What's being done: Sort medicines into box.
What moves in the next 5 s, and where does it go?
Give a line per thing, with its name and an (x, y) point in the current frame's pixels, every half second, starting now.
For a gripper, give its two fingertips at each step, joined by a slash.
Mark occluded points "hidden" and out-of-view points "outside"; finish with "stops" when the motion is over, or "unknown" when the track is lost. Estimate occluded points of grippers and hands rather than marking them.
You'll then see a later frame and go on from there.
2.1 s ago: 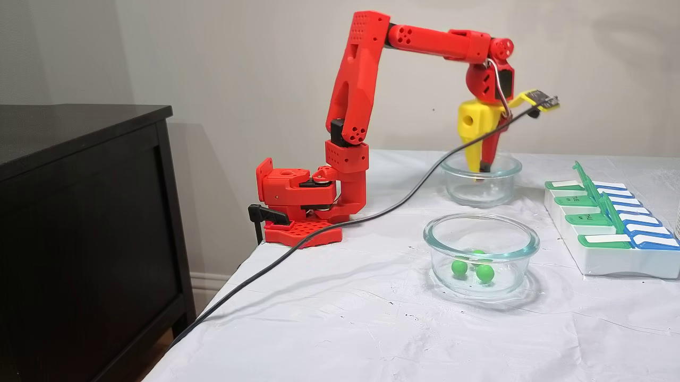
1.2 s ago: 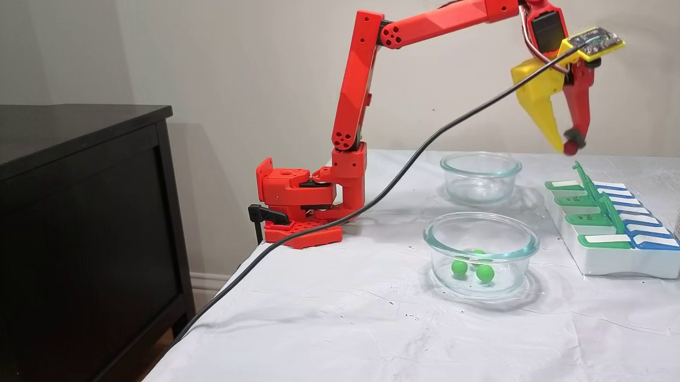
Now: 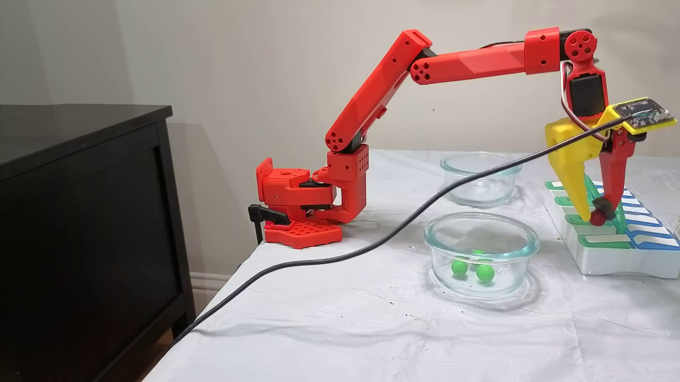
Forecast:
red ball: (597, 218) (579, 219) (579, 221) (591, 221) (617, 221) hidden hidden hidden hidden hidden hidden
green pill box lid: (619, 212) (616, 213) (618, 212) (622, 211) (635, 213) (629, 211) (617, 213) stops
yellow and red gripper: (588, 221)/(607, 215) (570, 222)/(588, 217) (569, 223)/(588, 219) (580, 224)/(600, 220) (580, 225)/(627, 218) (573, 224)/(616, 218) (523, 195)/(538, 193) (480, 198)/(490, 197) (464, 218)/(474, 213) (465, 231)/(481, 226) (466, 244)/(489, 239)

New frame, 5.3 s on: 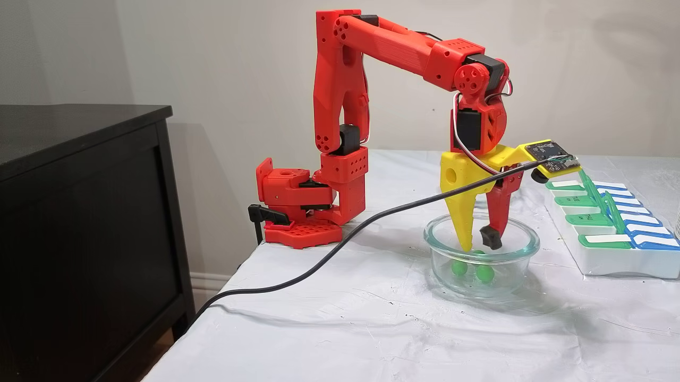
green ball: (478, 257) (478, 257) (478, 257) (475, 257) (471, 256) (464, 256) (461, 256) (461, 255) (468, 238) (501, 194) (540, 154)
yellow and red gripper: (466, 253)/(493, 246) (468, 254)/(495, 248) (470, 256)/(497, 250) (458, 257)/(483, 253) (457, 258)/(482, 253) (450, 258)/(474, 253) (449, 262)/(471, 254) (450, 262)/(469, 254) (459, 246)/(476, 239) (494, 204)/(512, 196) (536, 165)/(551, 152)

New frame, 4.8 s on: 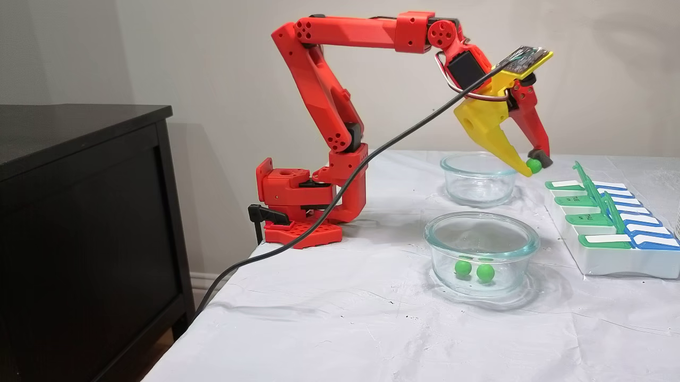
green ball: (533, 166) (544, 151) (546, 174) (560, 173) (563, 178) hidden hidden hidden hidden hidden hidden
yellow and red gripper: (528, 176)/(545, 164) (540, 162)/(555, 148) (542, 184)/(556, 172) (557, 182)/(569, 170) (559, 187)/(574, 173) (549, 198)/(570, 180) (531, 174)/(541, 165) (479, 191)/(487, 188) (462, 213)/(476, 210) (457, 232)/(477, 228) (458, 250)/(481, 244)

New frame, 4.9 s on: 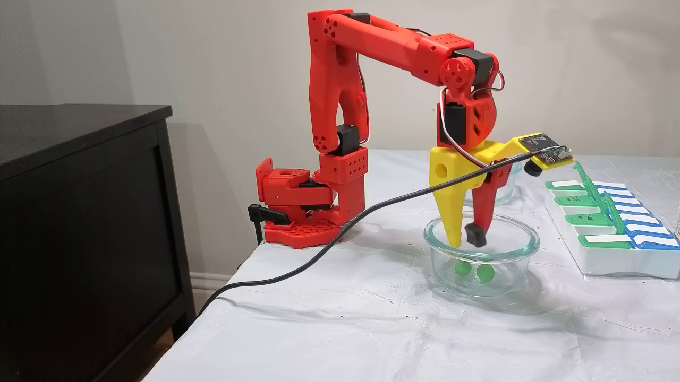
green ball: (462, 267) (462, 267) (462, 267) (458, 266) (451, 264) (449, 264) (454, 266) (461, 268) (467, 270) stops
yellow and red gripper: (456, 249)/(478, 244) (466, 253)/(494, 245) (466, 255)/(494, 250) (466, 258)/(494, 252) (458, 261)/(485, 254) (444, 260)/(471, 251) (444, 262)/(469, 252) (448, 265)/(471, 254) (452, 268)/(472, 256) (454, 270)/(472, 256) (457, 274)/(473, 261)

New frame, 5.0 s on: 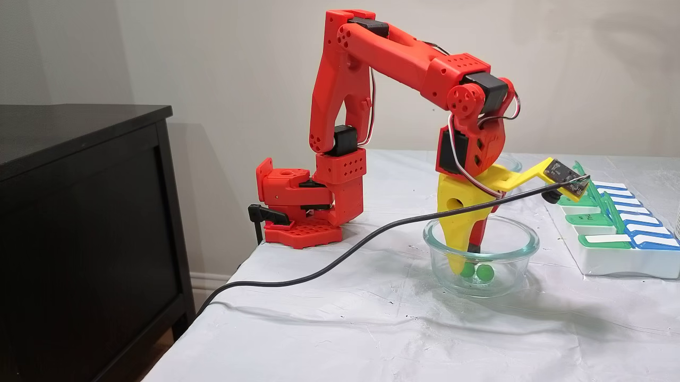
green ball: (466, 270) (465, 270) (465, 271) (480, 255) (518, 215) (556, 175) (567, 185) (572, 186) hidden hidden hidden
yellow and red gripper: (457, 274)/(473, 261) (456, 276)/(472, 263) (456, 278)/(471, 266) (472, 264)/(486, 251) (511, 225)/(524, 211) (550, 186)/(562, 172) (560, 195)/(573, 182) (565, 195)/(576, 182) (568, 199)/(582, 184) (572, 205)/(588, 188) (550, 215)/(567, 200)

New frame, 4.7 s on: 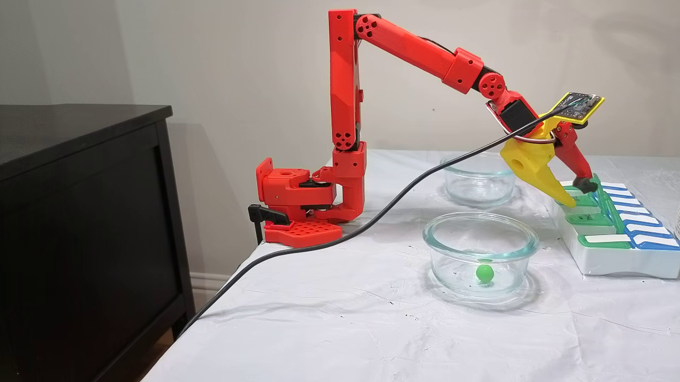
yellow and red gripper: (574, 207)/(591, 189) (535, 220)/(551, 207) (496, 234)/(511, 226) (470, 245)/(487, 239) (464, 253)/(487, 244) (466, 263)/(490, 252) (470, 273)/(495, 261) (473, 281)/(498, 268) (475, 284)/(501, 271) (480, 285)/(503, 274) (486, 286)/(503, 276)

